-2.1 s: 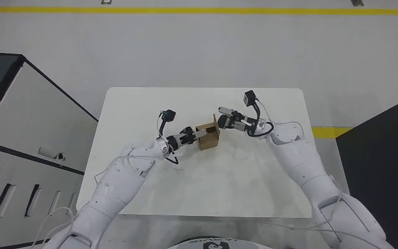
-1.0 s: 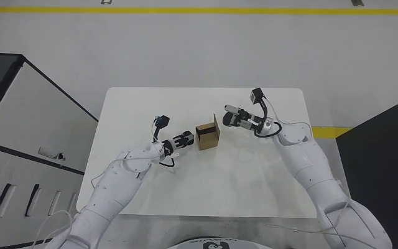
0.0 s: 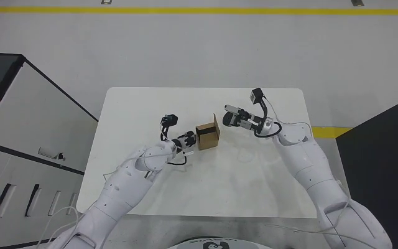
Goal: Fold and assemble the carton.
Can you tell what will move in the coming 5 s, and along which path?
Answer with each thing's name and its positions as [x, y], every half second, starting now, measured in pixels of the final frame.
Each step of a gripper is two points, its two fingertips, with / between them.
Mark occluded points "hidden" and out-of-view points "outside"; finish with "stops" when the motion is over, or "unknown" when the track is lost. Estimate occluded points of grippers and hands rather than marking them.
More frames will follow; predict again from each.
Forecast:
robot's right gripper: [225, 107]/[224, 120] [218, 108]/[222, 120] [214, 113]/[227, 121] [217, 117]/[231, 128] [223, 120]/[240, 126] [217, 125]/[224, 125] [212, 122]/[220, 122] [215, 122]/[223, 122] [213, 123]/[221, 123] [214, 125]/[216, 124] [211, 128]/[214, 126]

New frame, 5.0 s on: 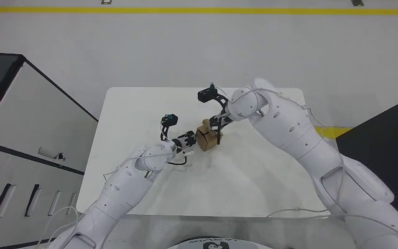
robot's right gripper: [211, 128]/[214, 126] [208, 129]/[211, 127] [207, 130]/[208, 130] [206, 131]/[207, 130] [205, 133]/[208, 131] [203, 134]/[209, 130] [202, 128]/[202, 127] [204, 129]/[204, 129] [203, 133]/[204, 133] [202, 129]/[202, 129] [201, 131]/[201, 131]

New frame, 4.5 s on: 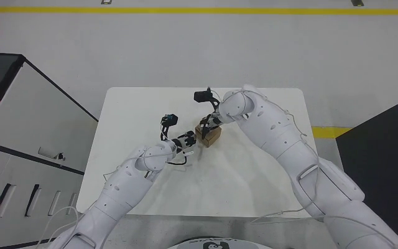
robot's right gripper: [202, 129]/[202, 129] [201, 131]/[201, 131] [201, 131]/[201, 131] [200, 130]/[201, 130] [200, 131]/[201, 131] [200, 131]/[201, 131] [200, 131]/[200, 131] [200, 131]/[200, 131] [200, 132]/[200, 132] [199, 130]/[200, 130] [191, 122]/[211, 122]

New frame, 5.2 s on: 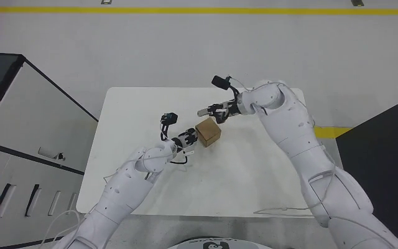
robot's left gripper: [197, 133]/[198, 132] [196, 132]/[203, 131] [187, 126]/[211, 133] [190, 123]/[213, 142] [191, 122]/[214, 144] [193, 123]/[214, 149] [192, 122]/[213, 147] [195, 120]/[214, 144] [199, 122]/[214, 140] [203, 123]/[213, 138] [205, 124]/[215, 143]
robot's right gripper: [198, 114]/[219, 119] [205, 110]/[223, 119] [241, 95]/[240, 117] stops

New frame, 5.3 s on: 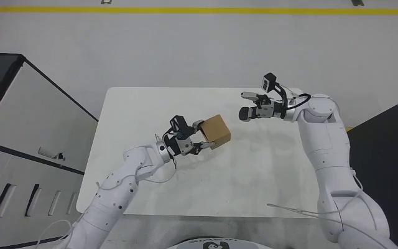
small brown cardboard carton: [215, 132] [221, 125] [215, 112] [203, 106] [205, 106] [209, 106] [208, 99] [200, 96] [194, 98] [188, 102] [183, 106]
robot's left gripper: [205, 122]/[215, 141] [210, 111]/[219, 141] [202, 98]/[212, 130] [190, 87]/[199, 128] [190, 87]/[199, 128] [195, 84]/[205, 132] [191, 79]/[205, 127] [183, 76]/[198, 125] [176, 73]/[191, 120] [159, 68]/[180, 116] [164, 95]/[170, 144]

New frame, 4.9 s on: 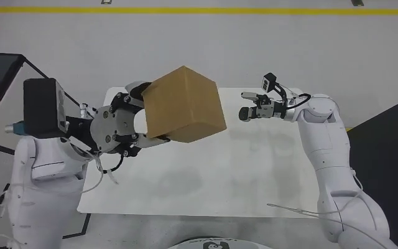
small brown cardboard carton: [184, 105] [176, 109] [169, 114] [176, 110] [183, 106] [190, 103] [191, 96] [191, 89] [189, 86] [189, 88] [190, 90]
robot's left gripper: [160, 87]/[169, 136] [164, 101]/[166, 153] [149, 94]/[140, 145] [157, 92]/[154, 138] [166, 94]/[177, 142] [165, 84]/[184, 131] [166, 86]/[186, 130] [181, 101]/[188, 116] [181, 102]/[187, 109] [186, 111]/[186, 111] [183, 111]/[184, 108]

